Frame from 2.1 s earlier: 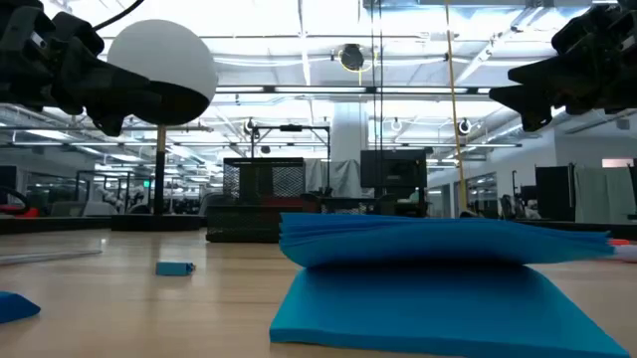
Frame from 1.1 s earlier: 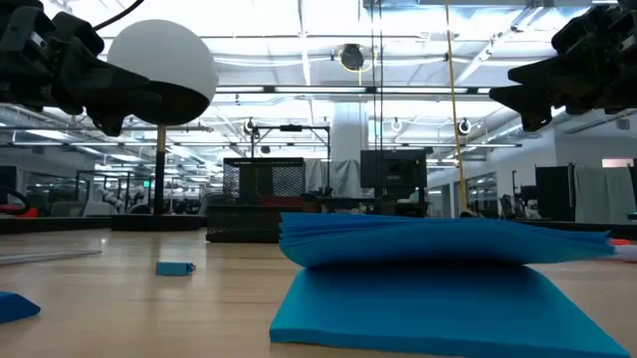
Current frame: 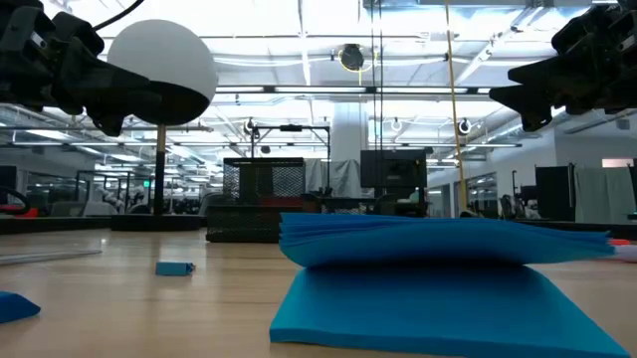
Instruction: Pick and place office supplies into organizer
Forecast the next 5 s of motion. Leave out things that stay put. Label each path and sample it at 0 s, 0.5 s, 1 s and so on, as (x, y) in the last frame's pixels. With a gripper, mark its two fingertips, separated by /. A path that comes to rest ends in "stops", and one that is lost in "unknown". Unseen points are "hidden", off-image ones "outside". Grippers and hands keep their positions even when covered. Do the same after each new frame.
robot's left gripper: (159, 97)/(148, 84) (159, 97)/(148, 84) (159, 97)/(148, 84) (159, 97)/(148, 84) (160, 79)/(149, 59) (149, 7)/outside (150, 16)/outside outside outside outside outside
robot's right gripper: (508, 89)/(491, 105) (508, 89)/(491, 106) (503, 94)/(488, 107) (499, 66)/(486, 88) (502, 10)/(489, 43) (495, 30)/(488, 59) (497, 41)/(492, 69) outside outside outside outside

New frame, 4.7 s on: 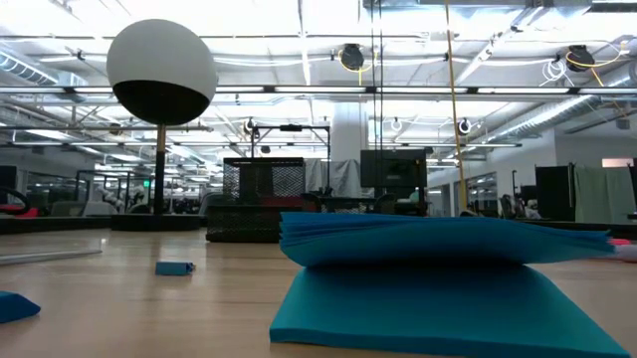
robot's right gripper: outside outside/(459, 7) (509, 58)/(491, 74) (554, 126)/(523, 135) (550, 135)/(519, 144) (548, 142)/(519, 151) (575, 172)/(535, 177) (588, 218)/(546, 216) (559, 225)/(525, 223) (560, 235)/(534, 234) (557, 242)/(542, 241)

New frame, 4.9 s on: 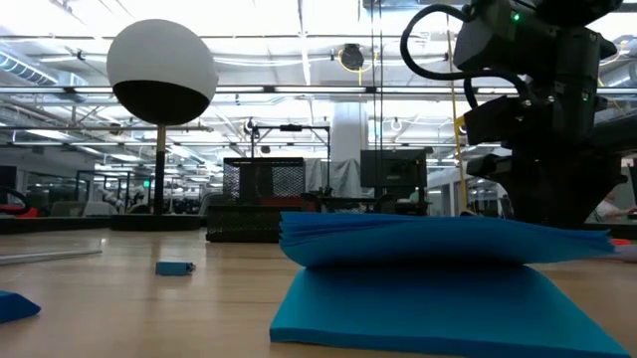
red-orange highlighter: (562, 239) (567, 239) (556, 213) (471, 153) (385, 92) (334, 91) (301, 97) (281, 111) (278, 131) (259, 188) (258, 188)
robot's right gripper: (562, 242)/(540, 240) (554, 242)/(546, 241) (524, 199)/(519, 201) (443, 132)/(442, 135) (365, 71)/(366, 76) (328, 70)/(329, 74) (291, 70)/(293, 74) (278, 91)/(279, 94) (277, 94)/(279, 99) (276, 92)/(280, 101) (308, 77)/(311, 86)

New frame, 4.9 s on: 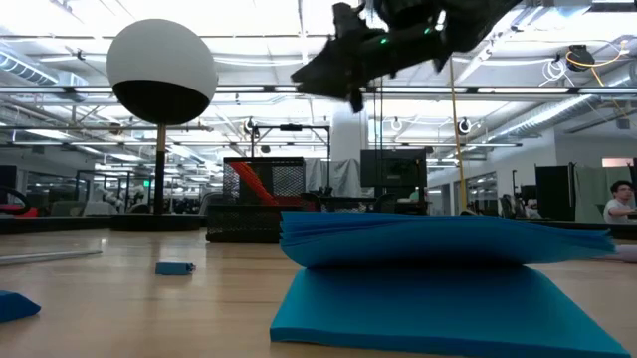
white marker with purple cap: hidden hidden hidden hidden hidden hidden hidden hidden (480, 195) (446, 152) (400, 110)
robot's right gripper: (294, 79)/(298, 88) (379, 86)/(379, 94) (433, 123)/(428, 129) (444, 173)/(437, 176) (450, 209)/(442, 211) (472, 251)/(464, 250) (475, 254)/(472, 254) (469, 231)/(467, 231) (470, 191)/(468, 192) (431, 142)/(430, 144) (373, 93)/(373, 96)

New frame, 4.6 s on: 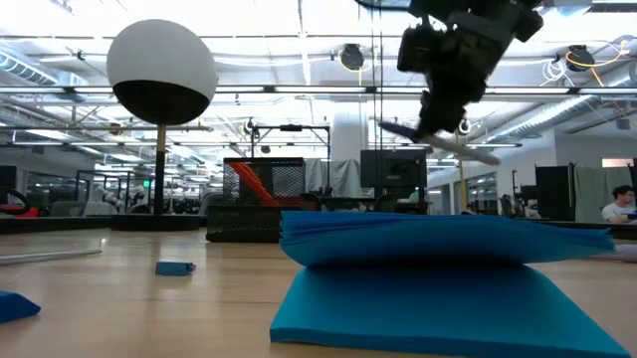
white marker with purple cap: (439, 143) (391, 102) (345, 68) (306, 64) (279, 85) (269, 98) (266, 125) (259, 187) stops
robot's right gripper: (421, 131)/(420, 134) (363, 85)/(364, 88) (337, 52)/(338, 56) (303, 51)/(304, 54) (277, 68)/(278, 72) (268, 84)/(269, 87) (268, 85)/(270, 91) (282, 109)/(285, 116) (340, 107)/(342, 113) (452, 143)/(445, 146) (455, 172)/(448, 174)

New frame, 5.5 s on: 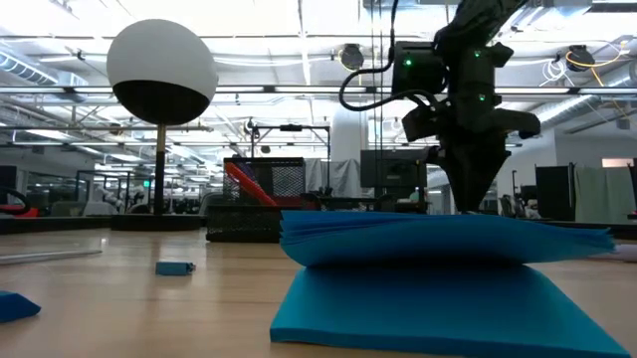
black pen: hidden hidden hidden hidden hidden hidden (474, 203) (451, 164) (383, 83) (339, 3) hidden
robot's right gripper: (473, 198)/(466, 199) (460, 202)/(453, 203) (491, 227)/(483, 227) (490, 234)/(483, 234) (489, 234)/(487, 234) (484, 220)/(482, 220) (488, 200)/(486, 200) (480, 163)/(479, 164) (389, 89)/(389, 92) outside outside

